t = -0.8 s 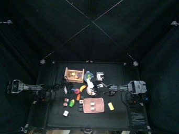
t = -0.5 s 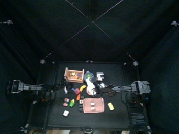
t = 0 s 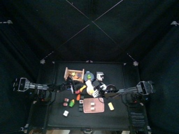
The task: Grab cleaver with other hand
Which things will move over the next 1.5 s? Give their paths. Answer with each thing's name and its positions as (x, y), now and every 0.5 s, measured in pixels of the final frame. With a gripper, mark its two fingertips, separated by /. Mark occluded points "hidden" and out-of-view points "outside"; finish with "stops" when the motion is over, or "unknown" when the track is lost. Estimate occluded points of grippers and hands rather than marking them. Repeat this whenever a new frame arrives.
robot's left gripper: (83, 83)/(84, 88) (86, 81)/(88, 85) (87, 82)/(88, 84) (87, 83)/(88, 85)
robot's right gripper: (94, 90)/(96, 88) (93, 89)/(96, 88) (93, 89)/(96, 87) (95, 92)/(99, 87)

